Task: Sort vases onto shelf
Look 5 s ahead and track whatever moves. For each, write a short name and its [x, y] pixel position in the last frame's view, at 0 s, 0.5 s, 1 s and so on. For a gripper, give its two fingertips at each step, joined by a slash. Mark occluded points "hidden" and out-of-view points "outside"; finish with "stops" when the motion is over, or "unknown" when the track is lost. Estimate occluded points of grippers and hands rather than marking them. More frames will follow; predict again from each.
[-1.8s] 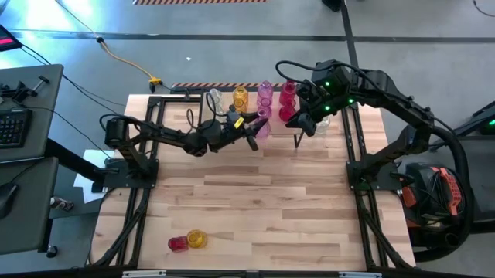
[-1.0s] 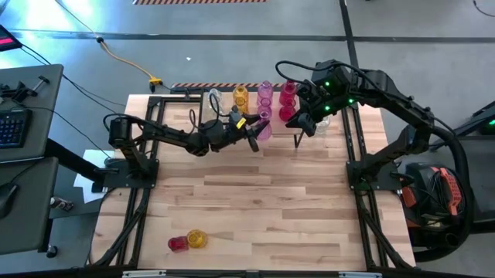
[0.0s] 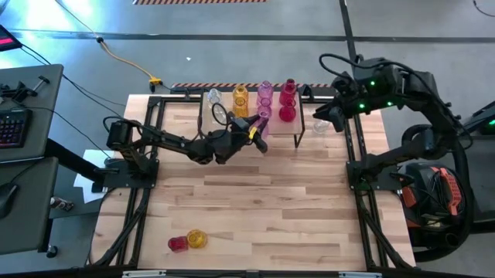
robot's right gripper: [313, 116]/[315, 112] [338, 115]/[339, 110] [353, 141]/[351, 134] [353, 157]/[349, 151] [339, 167]/[336, 161] [328, 161]/[327, 156] [323, 160]/[323, 156] stops

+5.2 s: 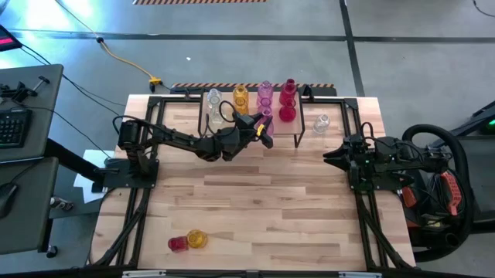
robot's left gripper: [267, 111]/[272, 116] [265, 110]/[272, 115] [265, 108]/[272, 113] [266, 107]/[273, 112] [265, 107]/[273, 112] [265, 106]/[274, 113] [265, 106]/[275, 113] [264, 104]/[274, 112] [264, 103]/[275, 111] [264, 102]/[275, 110] [271, 95]/[281, 105]

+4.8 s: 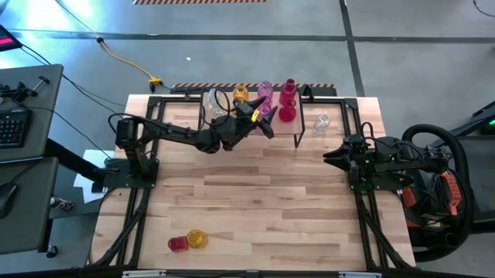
robot's left gripper: [267, 98]/[278, 106] [271, 95]/[280, 107] [267, 126]/[272, 140] [264, 134]/[269, 146] [266, 135]/[271, 146] [265, 132]/[270, 143] [264, 131]/[270, 141] [265, 131]/[270, 142] [258, 134]/[263, 147] [233, 149]/[237, 161] [216, 183]/[218, 197]

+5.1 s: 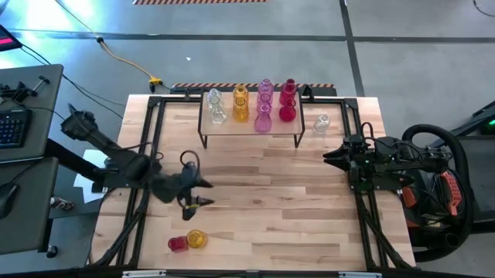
amber glass vase: [197, 239] [197, 239] [197, 239] [197, 239] [197, 239] [197, 239] [197, 239] [197, 239] [197, 239] [197, 238] [200, 228]
robot's left gripper: [213, 188]/[214, 202] [205, 205]/[207, 218] [195, 215]/[197, 228] [188, 218]/[192, 231] [191, 227]/[195, 241] [194, 229]/[198, 243] [192, 231]/[196, 245] [193, 231]/[195, 245] [193, 233]/[195, 243] [194, 233]/[195, 241] [195, 229]/[196, 236]

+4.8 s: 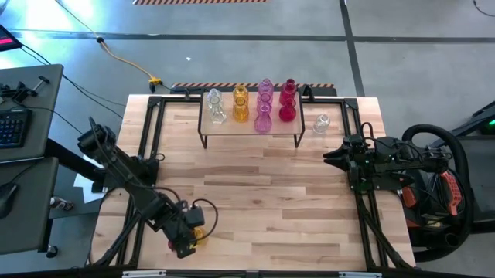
amber glass vase: [197, 236] [205, 215] [212, 190] [222, 153] [229, 140] [237, 132] [239, 129] stops
robot's left gripper: [194, 231]/[195, 238] [198, 220]/[199, 228] [211, 185]/[211, 193] [220, 146]/[222, 153] [223, 134]/[225, 142] [234, 129]/[235, 137] [235, 124]/[236, 131] [236, 119]/[238, 127] stops

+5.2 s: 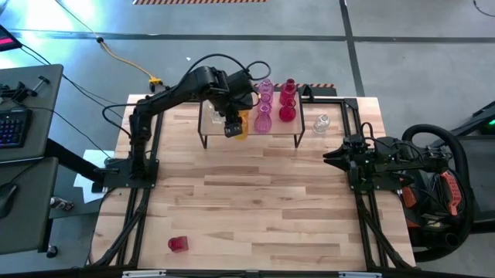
robot's left gripper: [237, 115]/[239, 125] [237, 115]/[239, 124] [236, 113]/[239, 121] [234, 109]/[237, 118] [235, 110]/[238, 119] [235, 109]/[238, 120] [235, 106]/[239, 117] [231, 99]/[235, 111] [218, 115]/[222, 127] [194, 153]/[198, 164] [174, 191]/[177, 203]

